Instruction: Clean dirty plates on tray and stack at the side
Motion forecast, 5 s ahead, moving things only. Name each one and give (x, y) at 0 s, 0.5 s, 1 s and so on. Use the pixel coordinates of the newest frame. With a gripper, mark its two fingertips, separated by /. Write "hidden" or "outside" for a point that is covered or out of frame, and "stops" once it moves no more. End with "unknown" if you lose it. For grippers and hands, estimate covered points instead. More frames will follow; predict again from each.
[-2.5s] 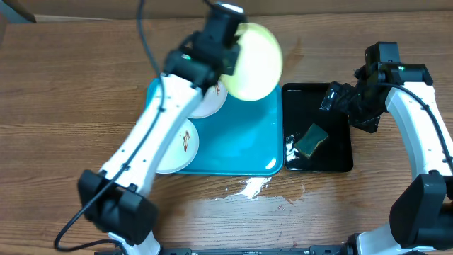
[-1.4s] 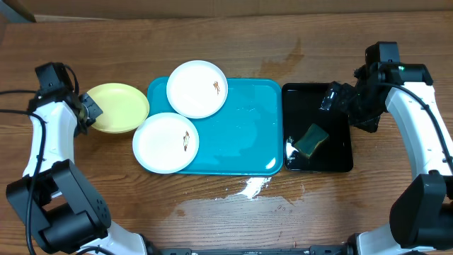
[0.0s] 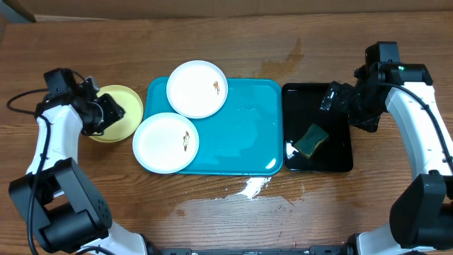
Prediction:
pinkish white plate: (197, 89) (197, 89) (197, 89) (199, 87) (201, 85) (203, 86) (205, 86) (207, 87) (220, 96) (236, 107) (247, 117)
robot's left gripper: (117, 118)/(127, 111) (129, 136)/(144, 130) (134, 146)/(145, 142) (147, 145)/(149, 144) (161, 122)/(175, 120) (160, 62)/(177, 62) (170, 77)/(181, 77) (177, 79)/(184, 79) (205, 83)/(212, 84) (219, 95)/(227, 97) (218, 111)/(220, 112)

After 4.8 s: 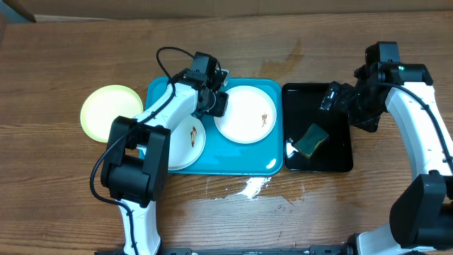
pinkish white plate: (245, 114) (245, 116) (239, 111) (235, 108) (233, 110) (232, 114) (231, 114) (231, 114) (233, 116) stops
green and yellow sponge: (311, 140) (311, 140) (311, 140) (310, 141) (308, 138) (306, 131) (306, 130) (306, 129) (307, 131) (308, 131) (309, 125)
robot's left gripper: (216, 106)/(224, 108) (218, 110)/(218, 110) (206, 103)/(206, 103) (204, 103)/(204, 103) (203, 105)/(203, 105) (202, 108)/(202, 108) (202, 108)/(202, 108) (202, 107)/(202, 108) (202, 108)/(202, 108) (200, 107)/(205, 107) (199, 107)/(210, 107)
robot's right gripper: (321, 108)/(352, 123) (321, 108)/(352, 123) (313, 105)/(343, 121) (301, 133)/(322, 143) (304, 130)/(318, 137) (302, 124)/(320, 129) (296, 134)/(318, 137) (301, 143)/(315, 144) (298, 139)/(322, 142) (293, 122)/(315, 123) (295, 117)/(323, 117)

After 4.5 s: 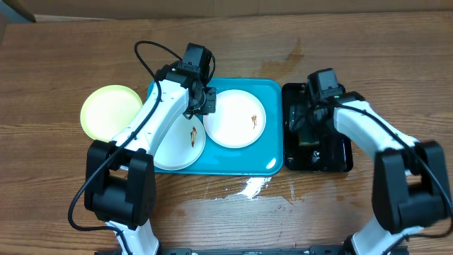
pinkish white plate: (234, 118) (234, 118) (235, 118) (238, 115) (239, 109) (239, 108) (239, 108) (239, 109) (239, 110) (237, 110) (235, 107)
green and yellow sponge: (308, 131) (309, 125) (309, 124) (310, 123) (310, 124) (310, 125) (311, 126) (311, 126) (312, 128) (314, 123) (316, 120)
robot's left gripper: (200, 107)/(205, 107) (199, 107)/(210, 107) (200, 109)/(211, 109) (209, 110)/(209, 110) (210, 102)/(210, 102) (210, 103)/(210, 103) (210, 103)/(210, 103) (210, 104)/(210, 104) (209, 104)/(210, 104) (208, 104)/(208, 104) (207, 101)/(207, 101)
robot's right gripper: (293, 122)/(315, 123) (295, 117)/(323, 117) (299, 126)/(327, 127) (302, 126)/(332, 131) (300, 128)/(324, 132) (307, 126)/(313, 127) (299, 119)/(319, 123) (305, 116)/(315, 118) (304, 123)/(320, 126) (313, 129)/(313, 130) (316, 117)/(316, 117)

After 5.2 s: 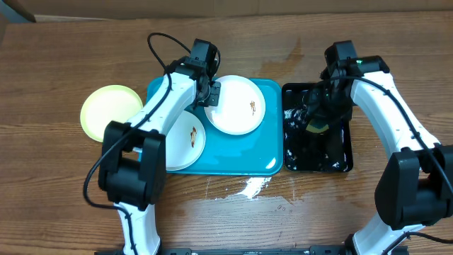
pinkish white plate: (234, 105) (231, 108) (235, 110) (241, 109) (241, 110) stops
green and yellow sponge: (317, 120) (317, 119) (306, 121) (263, 110) (253, 116) (253, 120) (253, 122) (252, 123) (253, 121) (253, 119) (254, 116)
robot's left gripper: (205, 98)/(205, 98) (201, 101)/(201, 101) (206, 99)/(206, 99) (212, 103)/(213, 103) (212, 104)/(212, 104) (212, 105)/(213, 105) (212, 105)/(212, 105) (212, 106)/(212, 106) stops
robot's right gripper: (316, 118)/(317, 118) (318, 120)/(318, 120) (308, 119)/(308, 119) (259, 107)/(260, 107) (248, 112)/(251, 112) (243, 120)/(260, 119) (248, 123)/(257, 122) (245, 125)/(256, 125) (252, 130)/(252, 130) (252, 125)/(253, 125) (257, 118)/(258, 118)

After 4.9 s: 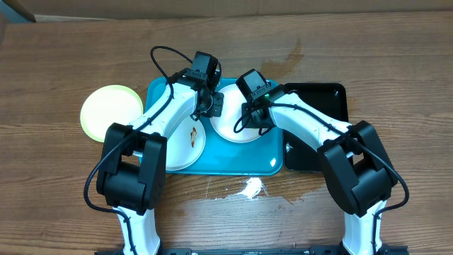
green and yellow sponge: (254, 117) (255, 114) (254, 111) (252, 109) (249, 105) (249, 106) (257, 101) (265, 90) (274, 80) (309, 110) (324, 133)
robot's left gripper: (211, 109)/(211, 109) (211, 109)/(211, 109) (211, 109)/(211, 109) (211, 110)/(211, 110) (210, 111)/(211, 111) (211, 111)/(211, 111) (212, 111)/(212, 111) (211, 110)/(211, 110) (211, 110)/(211, 110) (210, 109)/(210, 109) (208, 97)/(208, 97)
robot's right gripper: (257, 120)/(257, 120) (259, 114)/(260, 114) (259, 110)/(260, 110) (256, 103)/(256, 103) (251, 95)/(251, 95) (253, 96)/(253, 96) (259, 105)/(260, 105) (260, 108)/(260, 108) (279, 95)/(280, 95) (328, 119)/(329, 119) (318, 132)/(330, 137)

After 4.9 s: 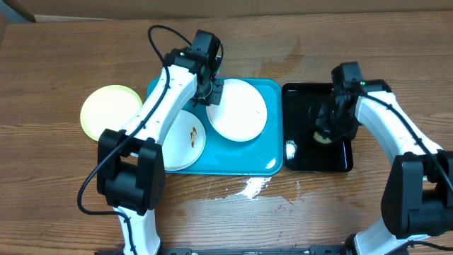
pinkish white plate: (236, 110) (239, 111) (255, 102) (268, 91) (283, 76) (302, 69) (320, 70) (323, 65) (326, 61) stops
robot's left gripper: (208, 99)/(208, 99) (210, 99)/(210, 99) (225, 84)/(225, 84) (239, 78)/(239, 78) (251, 58)/(252, 58) (269, 54)/(269, 54) (288, 50)/(288, 50) (283, 45)/(283, 45) (289, 42)/(289, 42) (305, 45)/(306, 45) (304, 45)/(304, 45)
robot's right gripper: (321, 131)/(328, 134) (308, 134)/(339, 145) stops

